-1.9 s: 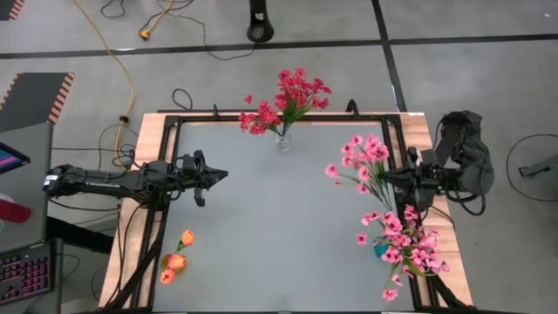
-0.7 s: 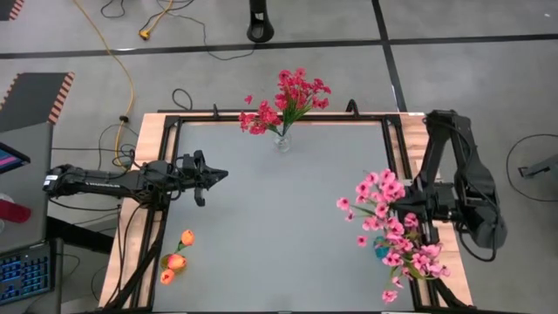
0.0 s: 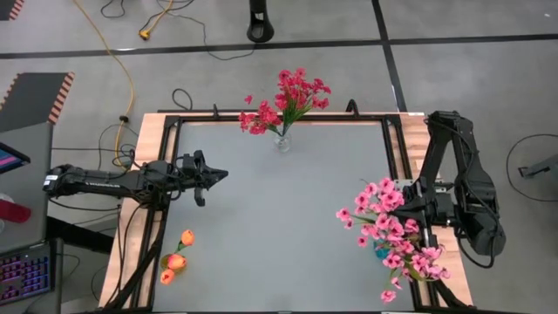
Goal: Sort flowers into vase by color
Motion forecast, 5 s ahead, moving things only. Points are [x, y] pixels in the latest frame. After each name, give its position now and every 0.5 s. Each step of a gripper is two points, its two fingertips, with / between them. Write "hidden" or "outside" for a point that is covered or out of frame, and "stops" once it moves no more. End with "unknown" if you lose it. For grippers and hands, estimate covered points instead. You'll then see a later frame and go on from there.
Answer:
pink flower bunch with thin green leaves: [374, 208] [374, 213] [363, 211] [354, 200] [353, 194] stops
robot's right gripper: [391, 210]/[390, 208] [390, 216]/[389, 214] [390, 217]/[389, 213] [391, 226]/[388, 214] [393, 227]/[389, 212] [391, 211]/[388, 196] [388, 186]/[386, 173] [389, 172]/[387, 162] [377, 186]/[377, 177] [369, 175]/[369, 166] [364, 183]/[364, 175]

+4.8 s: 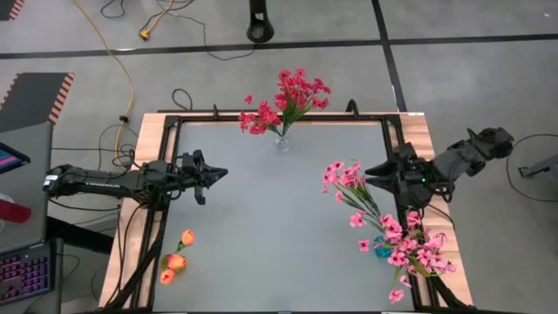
pink flower bunch with thin green leaves: [353, 193] [352, 194] [352, 193] [350, 192] [352, 192] [359, 195] [365, 206] [369, 216] [371, 218] [376, 221] [381, 217]
pink blossom spray with broad leaves: [410, 251] [410, 251] [410, 251] [408, 249] [408, 249] [412, 251] [417, 253] [424, 254] stops
robot's right gripper: [365, 180]/[365, 172] [362, 191]/[362, 184] [362, 193]/[362, 186] [358, 191]/[358, 191] [363, 190]/[363, 189] [370, 194]/[370, 193] [378, 211]/[378, 210] [384, 221]/[384, 219] [386, 224]/[384, 219] [388, 227]/[383, 215] [398, 212]/[393, 201]

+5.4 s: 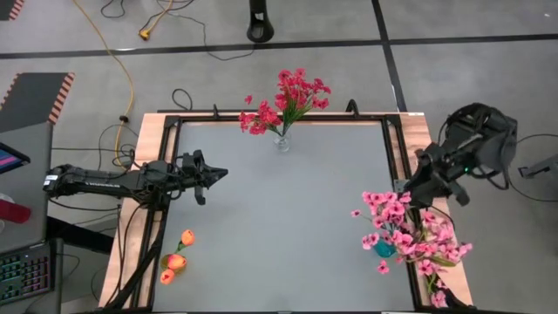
robot's left gripper: [228, 171]/[228, 171] [228, 171]/[228, 171] [227, 168]/[227, 168] [233, 167]/[233, 167] [235, 158]/[235, 158] [236, 161]/[236, 161] [237, 161]/[237, 161] [240, 164]/[240, 164] [235, 168]/[235, 168] [230, 172]/[230, 172] [225, 171]/[225, 171]
robot's right gripper: [411, 202]/[404, 192] [408, 170]/[401, 160] [388, 180]/[385, 165] [372, 163]/[372, 163] [354, 164]/[354, 164] [345, 164]/[345, 164] [366, 154]/[366, 153] [350, 167]/[350, 166] [343, 177]/[343, 176] [352, 177]/[352, 176] [354, 178]/[354, 178]

